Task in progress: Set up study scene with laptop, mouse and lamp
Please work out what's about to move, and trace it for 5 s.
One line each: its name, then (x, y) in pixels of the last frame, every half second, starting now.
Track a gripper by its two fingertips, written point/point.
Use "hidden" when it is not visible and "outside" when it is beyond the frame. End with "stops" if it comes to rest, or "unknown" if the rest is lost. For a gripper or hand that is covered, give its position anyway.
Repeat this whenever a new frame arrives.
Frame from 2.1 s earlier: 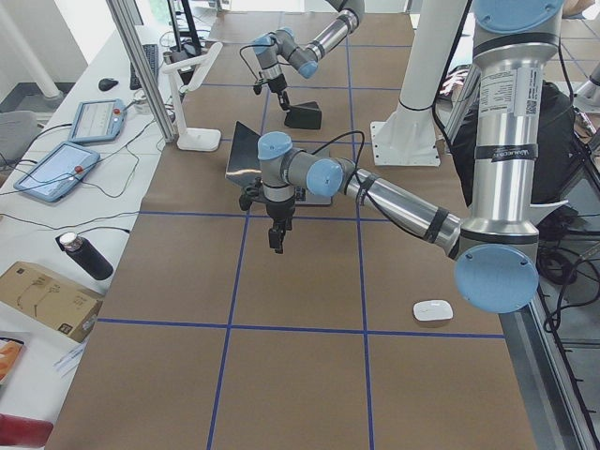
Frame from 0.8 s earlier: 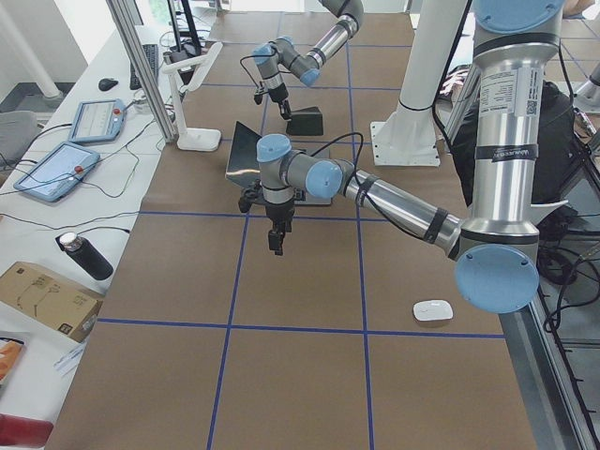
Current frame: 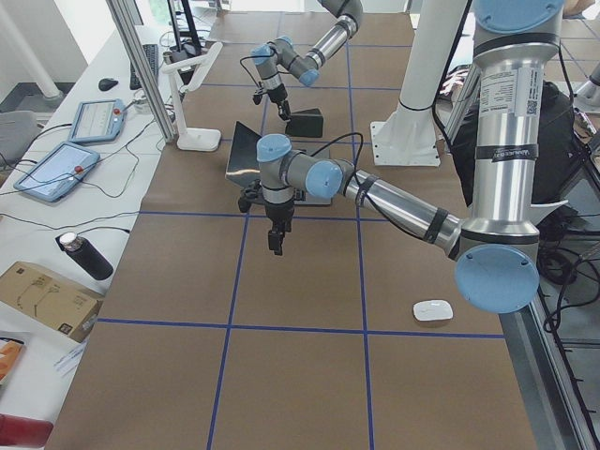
robot's left gripper: (279, 254)/(287, 233) (278, 254)/(287, 232) (278, 254)/(287, 232) (278, 254)/(287, 232) (278, 254)/(287, 233) (278, 255)/(287, 234) (279, 256)/(288, 235) (296, 277)/(302, 254) (333, 304)/(334, 276) (359, 323)/(355, 294) (365, 324)/(361, 294)
robot's right gripper: (291, 127)/(291, 126) (291, 127)/(291, 127) (291, 127)/(291, 127) (287, 130)/(288, 126) (284, 131)/(286, 123) (275, 125)/(278, 117) (259, 106)/(264, 100) (249, 82)/(255, 75) (256, 59)/(259, 50) (271, 43)/(272, 33) (277, 40)/(277, 30)

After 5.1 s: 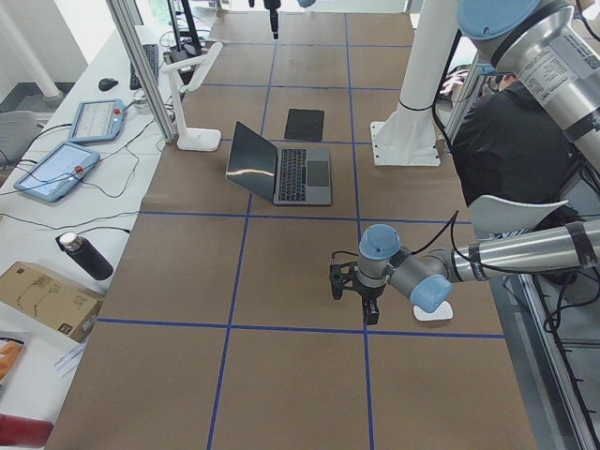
robot's left gripper: (366, 321)/(361, 292) (375, 309)/(369, 282) (394, 309)/(389, 284) (406, 315)/(402, 289) (412, 319)/(407, 292) (419, 319)/(414, 293) (427, 318)/(423, 292) (431, 322)/(427, 296) (431, 323)/(427, 297) (434, 321)/(430, 296) (436, 324)/(432, 299)
robot's right gripper: (277, 40)/(278, 30) (278, 40)/(278, 31) (279, 44)/(280, 34) (281, 46)/(282, 36) (283, 48)/(283, 38) (284, 50)/(284, 40) (285, 51)/(285, 41) (287, 53)/(286, 43) stops

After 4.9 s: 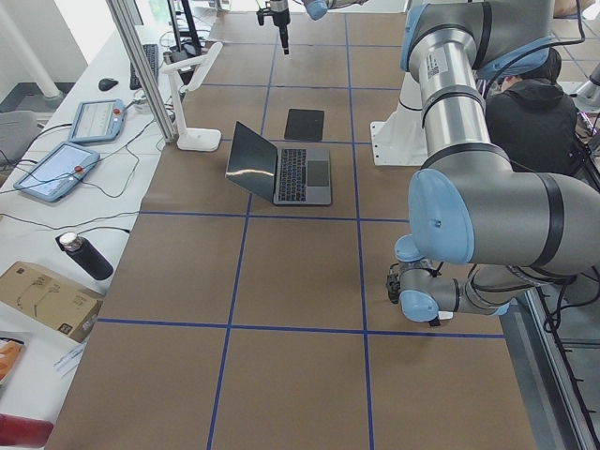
white computer mouse: (433, 310) (433, 310) (433, 310) hidden hidden hidden hidden (398, 182) hidden hidden hidden
robot's left gripper: (436, 324)/(432, 298) (436, 327)/(433, 301) (437, 323)/(433, 302) (438, 317)/(435, 300) (438, 306)/(434, 289) (434, 272)/(430, 255) (423, 233)/(419, 217) (410, 205)/(406, 190) (382, 172)/(378, 157) (360, 142)/(355, 129) (333, 127)/(329, 115)

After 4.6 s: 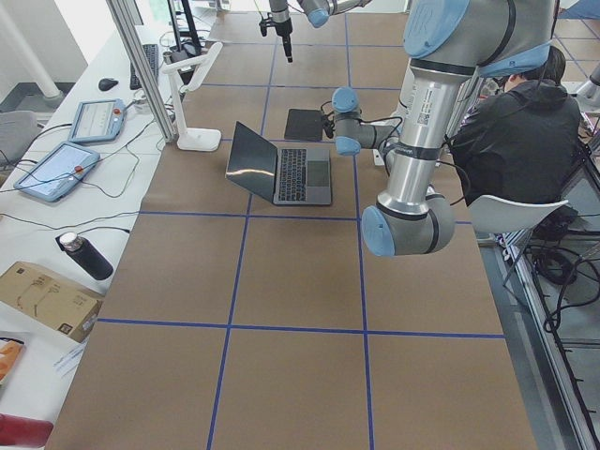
white computer mouse: hidden hidden hidden (309, 110) (306, 113) (303, 117) (301, 120) (303, 122) stops
robot's left gripper: (352, 136)/(348, 123) (328, 125)/(324, 113) (321, 116)/(317, 106) (313, 117)/(311, 107) (308, 118)/(307, 110) (302, 123)/(302, 116) (304, 128)/(304, 121) (306, 129)/(306, 122) (307, 130)/(308, 123) (308, 130)/(309, 122) (305, 126)/(307, 115)

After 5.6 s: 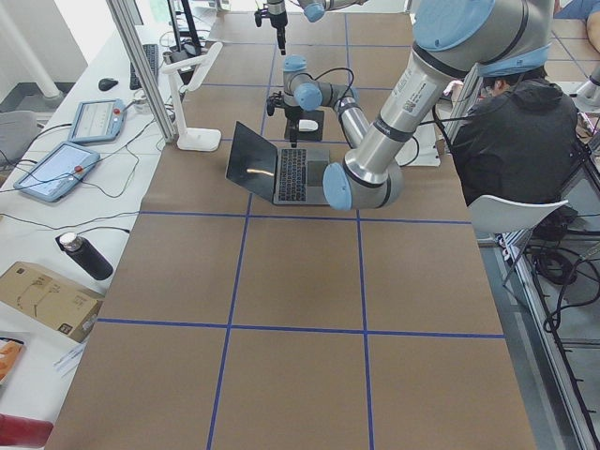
robot's left gripper: (294, 151)/(296, 137) (294, 184)/(299, 168) (274, 231)/(281, 210) (255, 287)/(263, 259) (251, 316)/(256, 285) (250, 324)/(255, 291) stops
robot's right gripper: (284, 55)/(284, 44) (281, 52)/(281, 41) (282, 47)/(283, 36) (282, 29)/(286, 19) (291, 15)/(294, 6) (301, 5)/outside (306, 1)/outside stops

